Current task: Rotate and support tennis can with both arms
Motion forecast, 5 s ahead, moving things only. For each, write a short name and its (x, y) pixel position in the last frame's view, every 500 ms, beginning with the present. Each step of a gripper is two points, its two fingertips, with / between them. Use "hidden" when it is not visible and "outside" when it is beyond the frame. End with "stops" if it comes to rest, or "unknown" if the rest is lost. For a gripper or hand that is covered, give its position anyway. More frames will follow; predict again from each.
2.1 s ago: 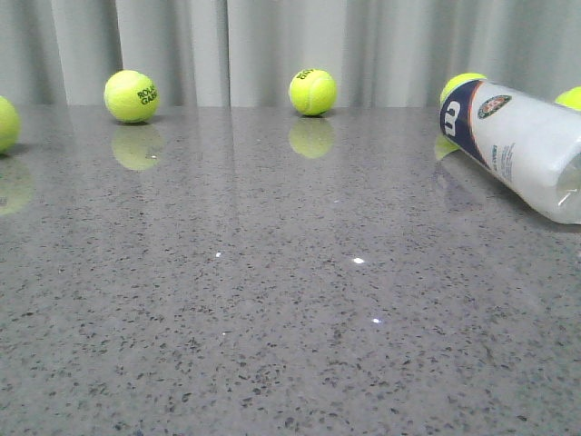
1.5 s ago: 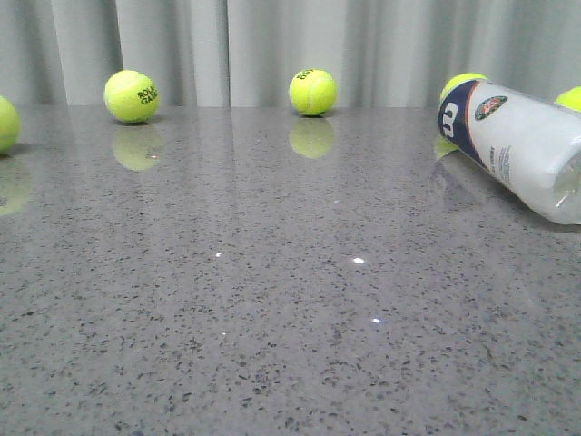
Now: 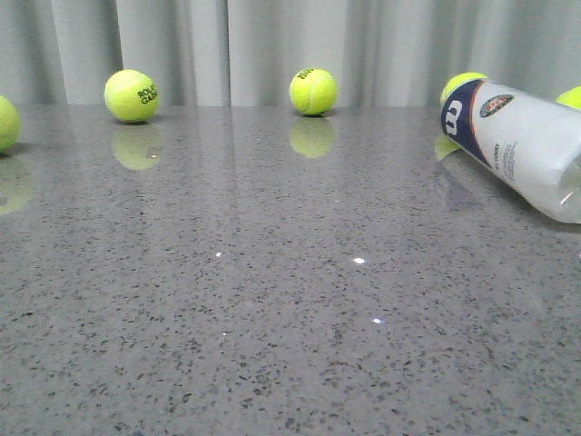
white and blue tennis can: (519, 145) (519, 145) (497, 123) (475, 101) (447, 90) (393, 124) (350, 152) stops
robot's right gripper: outside outside (556, 135)/outside (541, 170)/outside (444, 115)/(466, 102) (389, 199)/(368, 166) (395, 209)/(368, 172) (398, 185)/(371, 148) (432, 61)/(427, 54) (475, 33)/(475, 33) outside

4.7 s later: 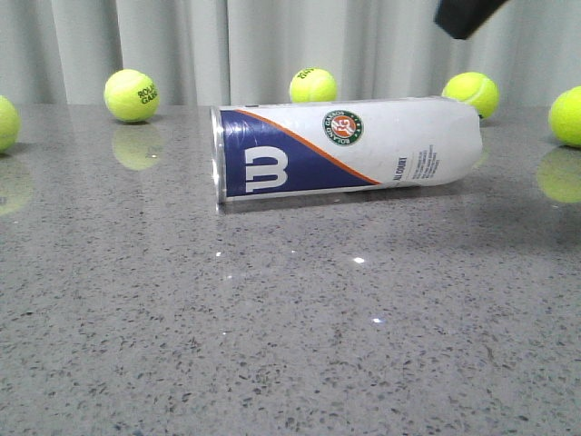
white and blue tennis can: (347, 149) (347, 150) (348, 150) (349, 151) (347, 150) (350, 149) hidden hidden hidden hidden (209, 75)
robot's left gripper: outside outside outside outside (33, 100)/(90, 38) (268, 153)/(304, 90) (356, 105)/(359, 98) outside outside outside outside
robot's right gripper: (526, 27)/(526, 27) outside outside outside outside outside outside outside stops

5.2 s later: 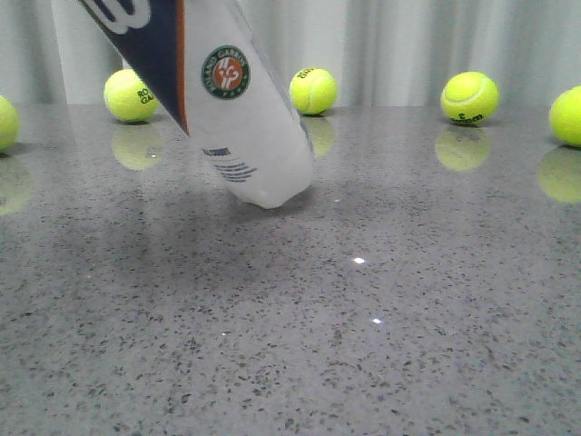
white and blue tennis can: (209, 75) (202, 66) (199, 58) stops

